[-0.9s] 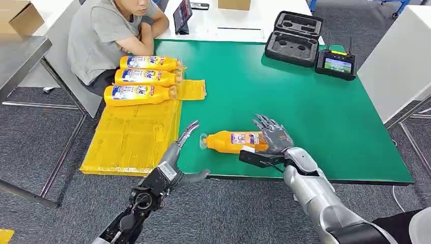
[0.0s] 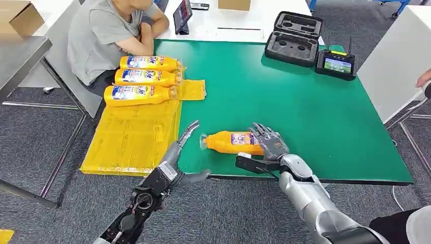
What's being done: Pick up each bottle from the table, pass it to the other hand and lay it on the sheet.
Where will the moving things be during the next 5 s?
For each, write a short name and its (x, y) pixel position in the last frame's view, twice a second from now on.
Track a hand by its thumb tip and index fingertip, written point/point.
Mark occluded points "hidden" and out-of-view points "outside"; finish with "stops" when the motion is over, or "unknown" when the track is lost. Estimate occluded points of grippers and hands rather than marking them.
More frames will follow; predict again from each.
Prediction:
orange bottle with clear cap: (240, 142) (240, 142) (241, 141) (244, 135) (253, 126) (261, 117) (240, 118) (217, 125) (204, 130) (199, 133) (199, 137)
left robot hand: (210, 171)/(199, 123) (211, 171)/(200, 123) (211, 172)/(201, 124) (211, 171)/(199, 123) (208, 167)/(195, 120) (206, 163)/(190, 117) (206, 165)/(194, 122) (208, 164)/(198, 129) (209, 161)/(197, 130) stops
right robot hand: (248, 156)/(249, 129) (255, 154)/(259, 127) (258, 153)/(262, 128) (260, 150)/(265, 129) (262, 148)/(271, 126) (264, 146)/(277, 123) (243, 150)/(258, 124) (225, 156)/(237, 127) (215, 161)/(226, 130) (211, 164)/(221, 133) (211, 167)/(220, 136)

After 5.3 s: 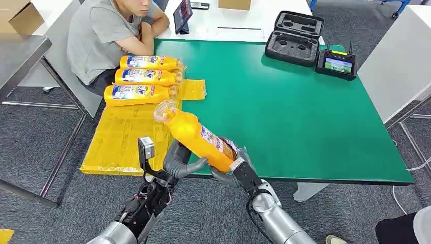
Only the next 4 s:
orange bottle with clear cap: (199, 139) (200, 140) (200, 144) (199, 145) (197, 142) (195, 138) (193, 135) (169, 124) (152, 118)
left robot hand: (207, 159)/(194, 130) (206, 159)/(193, 130) (205, 156)/(192, 131) (206, 157)/(192, 132) (204, 155)/(190, 130) (202, 152)/(188, 126) (200, 150)/(186, 123) (176, 138)/(178, 111) (161, 131)/(167, 106)
right robot hand: (211, 168)/(221, 138) (213, 169)/(222, 139) (209, 172)/(220, 142) (205, 173)/(217, 142) (209, 170)/(217, 141) (214, 166)/(219, 140) (219, 161)/(220, 138) (221, 162)/(222, 140) (223, 161)/(223, 140)

